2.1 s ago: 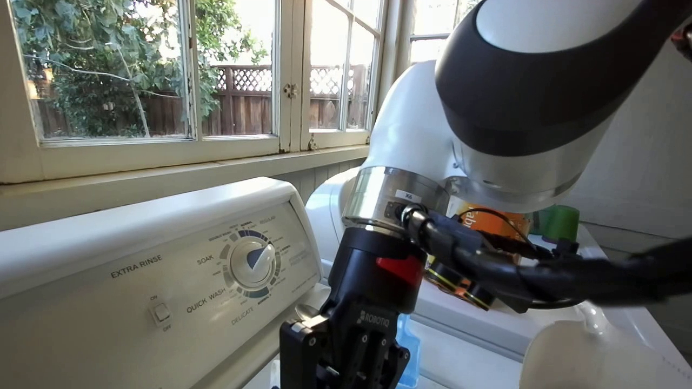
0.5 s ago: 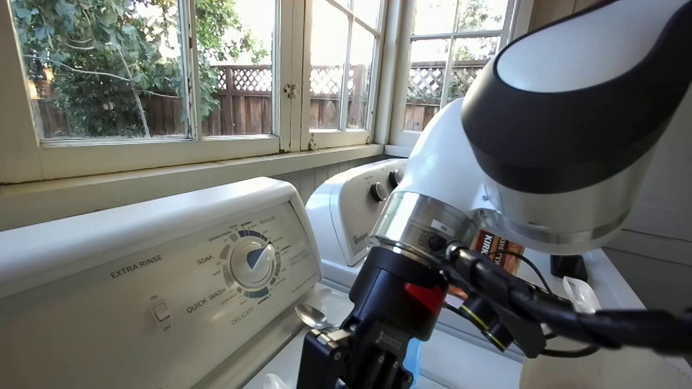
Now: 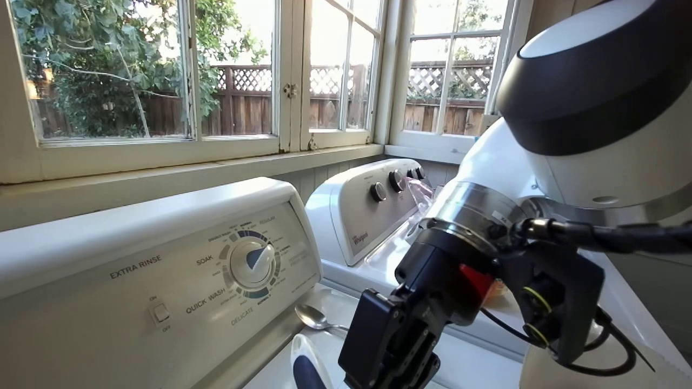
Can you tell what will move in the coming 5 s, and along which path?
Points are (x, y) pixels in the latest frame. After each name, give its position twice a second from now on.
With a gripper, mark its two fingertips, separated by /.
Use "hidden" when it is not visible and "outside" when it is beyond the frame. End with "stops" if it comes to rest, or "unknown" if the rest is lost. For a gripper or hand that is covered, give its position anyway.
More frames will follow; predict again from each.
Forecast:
white and navy scrub brush: (320, 385) (330, 384) (313, 378) (298, 380) (295, 384) (298, 384) (298, 386) hidden hidden hidden hidden
gripper: outside outside outside/(301, 379) outside outside outside outside outside outside outside outside

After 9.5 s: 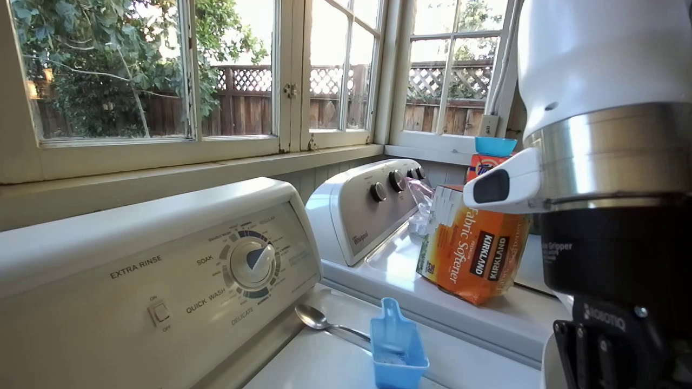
white and navy scrub brush: hidden hidden hidden hidden hidden hidden hidden (386, 383) (393, 379) (383, 370) (374, 366)
gripper: outside outside outside outside outside outside outside outside outside (385, 373)/(366, 364) (373, 366)/(355, 352)

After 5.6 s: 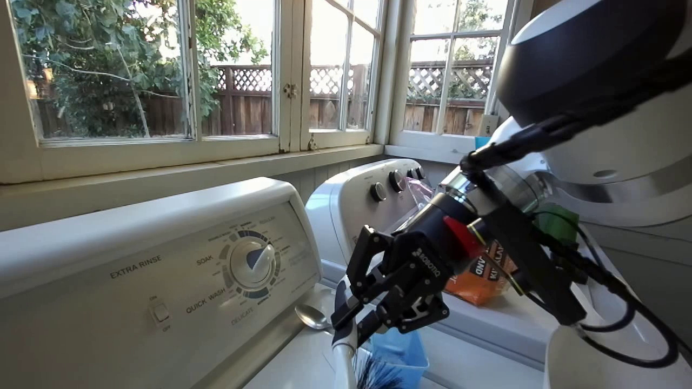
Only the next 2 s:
white and navy scrub brush: (356, 359) (330, 362) (290, 380) stops
gripper: (351, 344)/(335, 330) (326, 347)/(310, 334) (306, 370)/(268, 344) outside/(255, 355) outside

